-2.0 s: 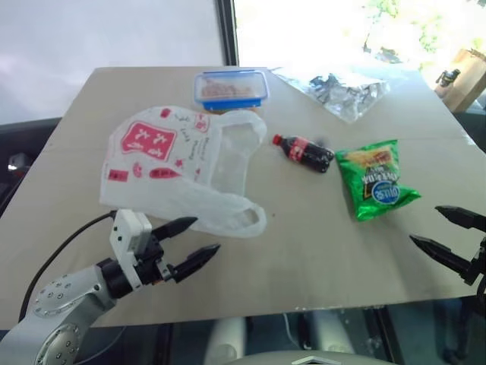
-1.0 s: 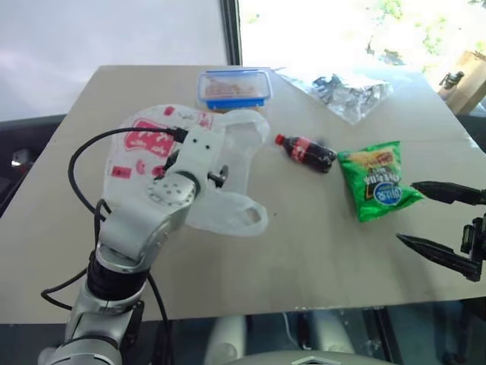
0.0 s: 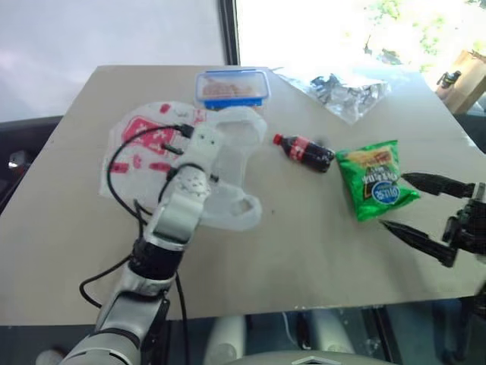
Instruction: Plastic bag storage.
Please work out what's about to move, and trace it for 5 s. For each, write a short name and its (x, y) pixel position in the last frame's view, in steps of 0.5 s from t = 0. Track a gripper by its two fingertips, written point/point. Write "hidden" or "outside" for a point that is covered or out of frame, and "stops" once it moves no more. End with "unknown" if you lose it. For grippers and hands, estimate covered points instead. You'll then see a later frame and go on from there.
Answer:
white plastic bag with red print: (182, 164) (196, 158) (200, 154) (196, 143) (216, 148) (232, 154) (233, 156) (234, 158) (234, 158) (234, 157) (237, 152)
small cola bottle: (305, 152) (305, 152) (304, 151) (314, 158) (267, 151) hidden hidden hidden hidden hidden hidden
green chip bag: (374, 179) (372, 179) (368, 176) (377, 176) (366, 172) (366, 172) (366, 172) (366, 172) (366, 170) (366, 163) (354, 185)
left gripper: (205, 150)/(211, 152) (196, 130)/(201, 132) (186, 116)/(190, 118) (188, 105)/(192, 107) (243, 113)/(245, 116) (245, 116)/(246, 119) (240, 124)/(242, 127) (235, 132)/(237, 135) (233, 130)/(235, 133) (226, 131)/(228, 134) (229, 122)/(230, 125)
right gripper: (401, 176)/(379, 221) (343, 155)/(328, 182) (305, 141)/(295, 157) (325, 154)/(315, 173) (279, 146)/(269, 165) (297, 160)/(288, 169) (344, 184)/(334, 187) (391, 209)/(380, 205) (372, 186)/(364, 185) (371, 191)/(365, 192) (370, 211)/(366, 213)

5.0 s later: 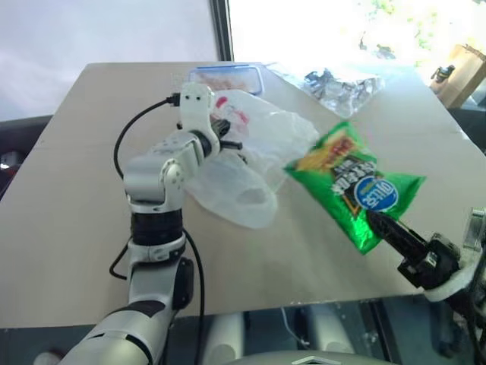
green chip bag: (354, 185) (319, 177) (291, 173) (250, 171) (240, 159) (230, 148) (224, 138) (224, 138) (223, 138) (216, 129) (216, 129)
left gripper: (229, 122)/(230, 125) (237, 120)/(239, 123) (245, 120)/(247, 123) (253, 118)/(255, 121) (250, 114)/(252, 117) (248, 111)/(249, 114) (247, 106)/(249, 109) (249, 106)/(250, 109) (250, 106)/(251, 109) (240, 154)/(242, 161) (242, 235)/(246, 262)
right gripper: (370, 211)/(366, 213) (337, 202)/(334, 204) (309, 193)/(306, 196) (278, 181)/(276, 185) (294, 161)/(291, 165) (311, 140)/(306, 145) (322, 123)/(317, 128) (317, 124)/(313, 128) (314, 123)/(310, 127) (327, 116)/(323, 119) (323, 116)/(320, 119)

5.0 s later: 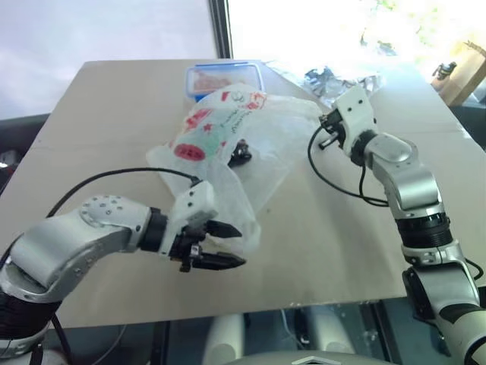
white plastic bag with red print: (234, 156) (232, 154) (217, 111) (169, 80) (200, 96) (209, 99) (224, 100) (249, 104) (241, 109) (242, 123) (248, 117)
small cola bottle: (226, 149) (224, 149) (217, 140) (200, 141) hidden hidden hidden hidden (254, 182) (255, 183) (266, 176)
green chip bag: (216, 129) (214, 129) (209, 112) (190, 100) hidden hidden (236, 127) (271, 121) (259, 137) (251, 142) (257, 135)
left gripper: (242, 235)/(246, 262) (261, 240)/(264, 243) (230, 123)/(232, 126) outside outside outside outside outside (216, 0)/(220, 0) (236, 2)/(237, 4) (240, 11)/(241, 16)
right gripper: (323, 116)/(320, 119) (322, 116)/(319, 119) (346, 55)/(338, 57) (382, 8)/(360, 9) (345, 45)/(312, 52) (323, 71)/(296, 84) (283, 109)/(260, 135) (317, 98)/(286, 116) (354, 49)/(318, 65) (365, 66)/(334, 75) (321, 83)/(318, 87)

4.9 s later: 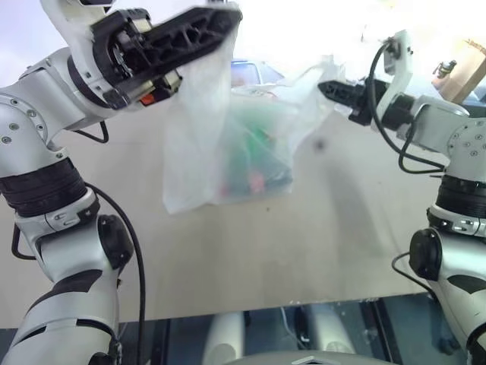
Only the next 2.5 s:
white plastic bag with red print: (240, 129) (283, 70) (286, 130) (289, 176) (291, 180) (287, 186)
small cola bottle: (257, 183) (302, 147) (299, 149) (299, 154) hidden (302, 167)
green chip bag: (252, 146) (275, 91) (287, 117) (295, 144) (297, 157) (295, 152)
left gripper: (240, 11)/(241, 16) outside outside (223, 185)/(224, 188) (196, 194)/(202, 201) (183, 224)/(198, 243)
right gripper: (321, 83)/(318, 87) outside outside (341, 226)/(336, 231) (382, 228)/(372, 237) (425, 222)/(408, 243)

